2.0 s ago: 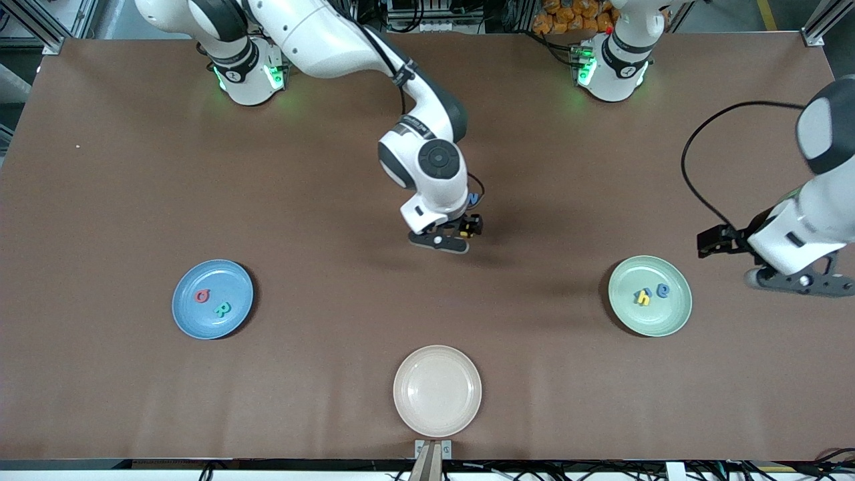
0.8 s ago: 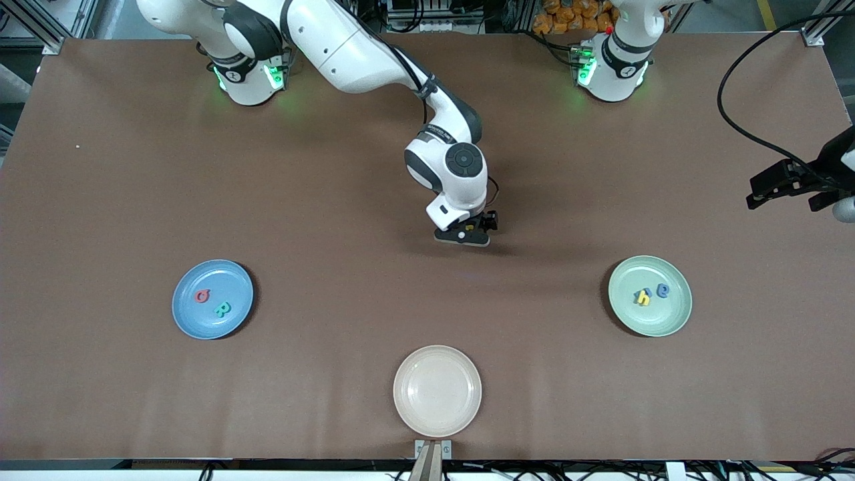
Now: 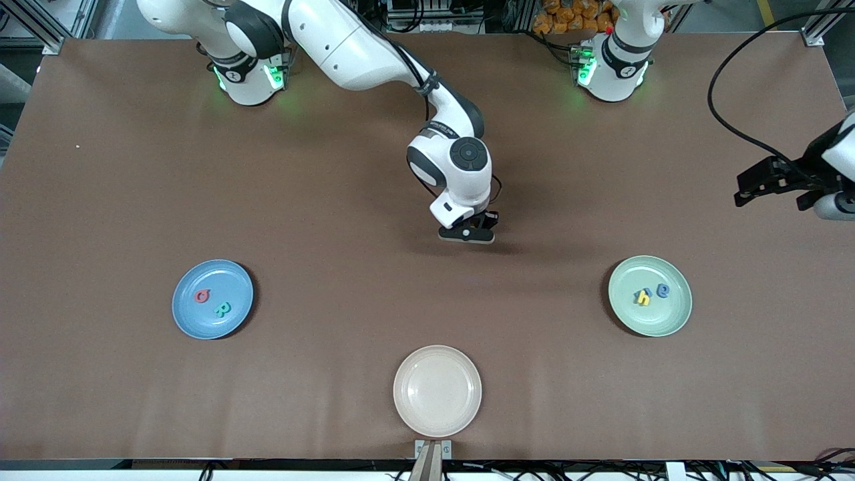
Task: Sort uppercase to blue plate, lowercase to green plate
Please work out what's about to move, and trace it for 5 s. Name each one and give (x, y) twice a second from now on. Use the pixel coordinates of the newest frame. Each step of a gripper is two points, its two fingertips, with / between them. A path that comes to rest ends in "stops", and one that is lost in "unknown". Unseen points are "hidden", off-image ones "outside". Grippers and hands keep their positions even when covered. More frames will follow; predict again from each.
yellow letter H: hidden hidden (414, 262) (365, 275) (285, 279) (234, 271) (223, 270) (218, 279) stops
robot's left gripper: (740, 203)/(797, 205) (723, 202)/(780, 205) (705, 200)/(761, 203) (608, 189)/(655, 191) (514, 185)/(557, 183) (463, 163)/(501, 156) (444, 161)/(478, 153) (429, 155)/(460, 146) (433, 158)/(462, 148) stops
robot's right gripper: (462, 230)/(476, 231) (459, 235)/(472, 236) (430, 249)/(444, 250) (352, 273)/(367, 272) (277, 276)/(292, 272) (225, 268)/(239, 264) (216, 266)/(230, 262) (209, 276)/(223, 272) (201, 278)/(230, 270) stops

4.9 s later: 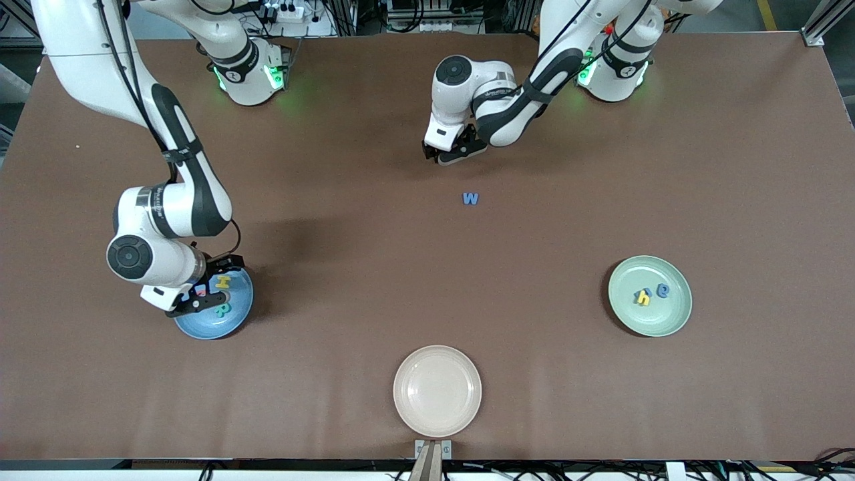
red lowercase letter: hidden hidden hidden hidden (493, 220) (532, 243) (607, 276) (653, 295) stops
robot's left gripper: (435, 159)/(458, 150) (435, 156)/(455, 149) (441, 155)/(454, 150) (444, 156)/(452, 154) (458, 194)/(466, 191) (528, 247)/(537, 245) (611, 285)/(622, 285) (646, 292)/(659, 292) (653, 294)/(691, 292) (673, 282)/(715, 279) (708, 243)/(757, 240)
robot's right gripper: (201, 278)/(236, 268) (203, 276)/(238, 265) (204, 276)/(239, 265) (228, 276)/(265, 266) (256, 269)/(293, 262) (301, 255)/(339, 252) (378, 224)/(414, 227) (436, 208)/(470, 211) (452, 187)/(485, 188) (452, 196)/(484, 198) (454, 195)/(486, 197)

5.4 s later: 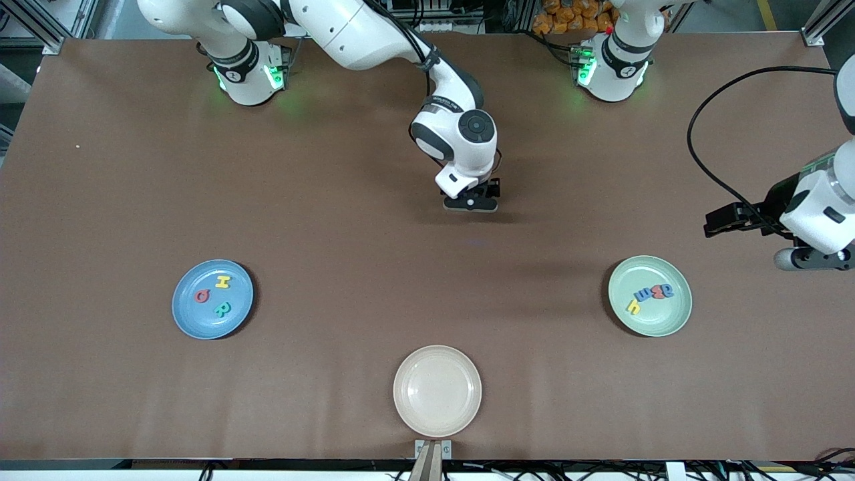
robot's left gripper: (709, 233)/(760, 230) (727, 233)/(780, 229) (730, 211)/(787, 209) (731, 204)/(790, 202) (727, 199)/(784, 197) (727, 193)/(784, 191) (721, 192)/(778, 192) (720, 193)/(776, 192) (725, 192)/(782, 190) stops
robot's right gripper: (452, 197)/(484, 199) (459, 201)/(478, 201) (462, 202)/(475, 202) (437, 229)/(452, 230) (346, 272)/(362, 269) (250, 292)/(266, 287) (213, 303)/(229, 298) (207, 302)/(237, 293) (172, 283)/(215, 274) (156, 248)/(201, 239) (94, 243)/(147, 233)

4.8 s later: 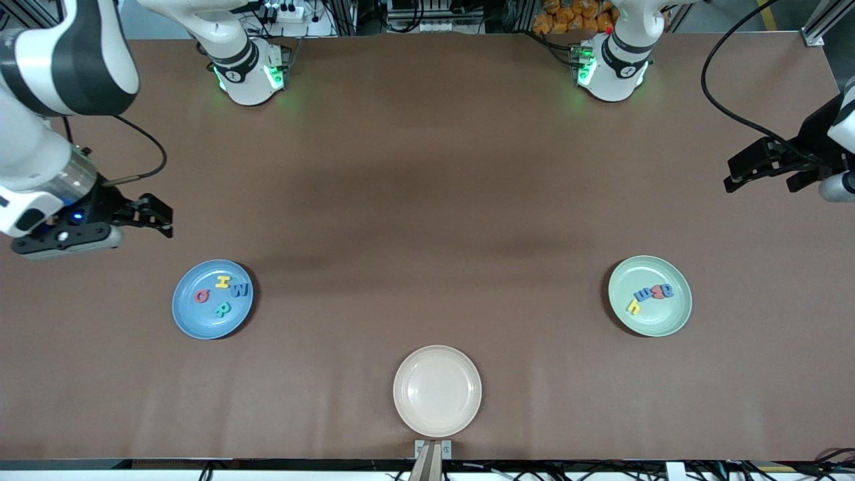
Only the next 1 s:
robot's right gripper: (118, 244)/(168, 235) (39, 219)/(99, 210) (13, 181)/(75, 177)

